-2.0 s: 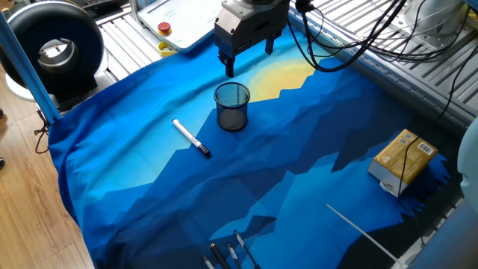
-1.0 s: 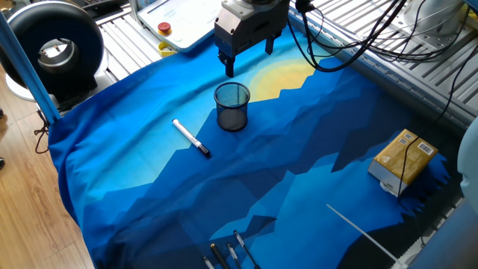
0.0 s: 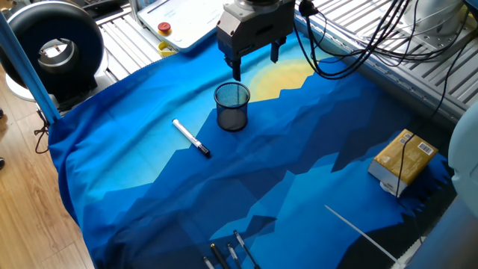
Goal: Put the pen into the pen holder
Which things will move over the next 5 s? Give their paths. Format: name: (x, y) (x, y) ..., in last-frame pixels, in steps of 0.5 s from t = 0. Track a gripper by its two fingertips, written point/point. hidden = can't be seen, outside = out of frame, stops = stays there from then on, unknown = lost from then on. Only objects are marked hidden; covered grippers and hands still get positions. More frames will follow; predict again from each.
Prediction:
gripper: (257, 69)/(259, 68) (257, 69)/(260, 68) (255, 68)/(258, 67) (252, 70)/(255, 68) (248, 69)/(251, 68) (251, 66)/(254, 65) (248, 58)/(250, 57) (248, 60)/(250, 59) (248, 63)/(250, 62) (248, 65)/(251, 64) (255, 62)/(258, 61)

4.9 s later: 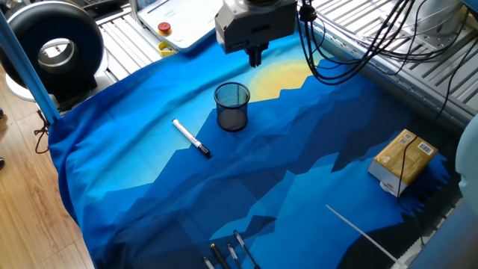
gripper: (256, 64)/(259, 63) (255, 61)/(257, 60) (251, 66)/(254, 65) (253, 66)/(256, 64) (254, 65)/(257, 64) (239, 69)/(242, 68) (205, 84)/(208, 83) (188, 90)/(192, 89) (185, 94)/(188, 93) (186, 100)/(189, 99) (193, 101)/(196, 100)

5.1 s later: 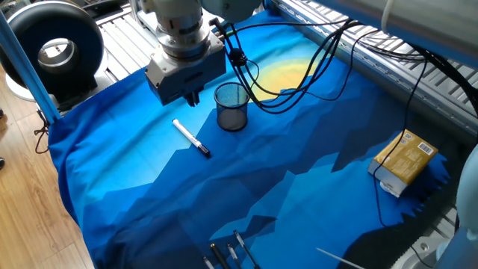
gripper: (194, 102)/(197, 101) (194, 108)/(201, 104) (186, 112)/(195, 107) (185, 112)/(193, 108) (186, 111)/(195, 107) (185, 116)/(193, 111) (184, 120)/(192, 115) (186, 125)/(193, 120) (185, 132)/(199, 122) (185, 139)/(200, 130) (186, 143)/(201, 134)

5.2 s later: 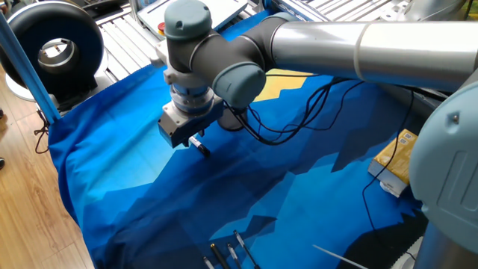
white marker pen with black cap: (191, 138) (191, 138) (191, 138) (191, 138) (192, 137) (193, 136) (194, 132) (198, 125) (203, 116) (211, 107) (223, 100)
gripper: (187, 144)/(201, 135) (188, 144)/(202, 135) (190, 145)/(204, 136) (194, 143)/(201, 139) (195, 142)/(198, 141) (194, 141)/(197, 140) (196, 137)/(198, 136) (199, 131)/(201, 129) (205, 121)/(207, 119) (216, 109)/(218, 107) (227, 100)/(230, 98)

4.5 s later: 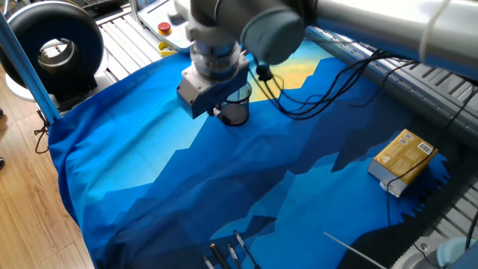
white marker pen with black cap: (211, 107) (223, 100) (237, 95) (258, 93) (266, 98) (268, 101) (263, 99) (256, 99) (253, 101) stops
gripper: (214, 110)/(217, 109) (226, 101)/(228, 99) (241, 97)/(244, 96) (260, 96)/(262, 94) (270, 101)/(272, 99) (274, 106)/(276, 104) (270, 101)/(272, 100) (262, 103)/(264, 102) (259, 107)/(261, 105) (257, 107)/(259, 105) (257, 101)/(260, 99)

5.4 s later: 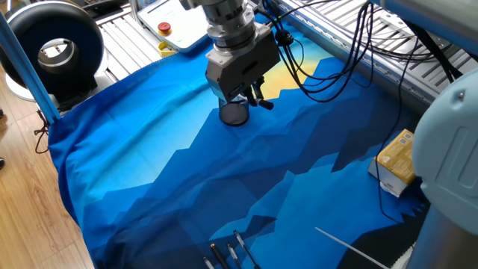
white marker pen with black cap: (250, 99) (245, 103) (244, 103) (237, 100) (230, 92) (231, 90) (235, 88) (247, 86) (254, 89) (254, 94) (259, 101)
gripper: (258, 102)/(261, 100) (253, 106)/(256, 104) (253, 106)/(256, 104) (241, 104)/(243, 102) (235, 96)/(237, 94) (235, 95)/(238, 93) (241, 91)/(244, 90) (258, 89)/(260, 88) (265, 91)/(267, 89) (263, 97)/(265, 95) (269, 103)/(272, 101)

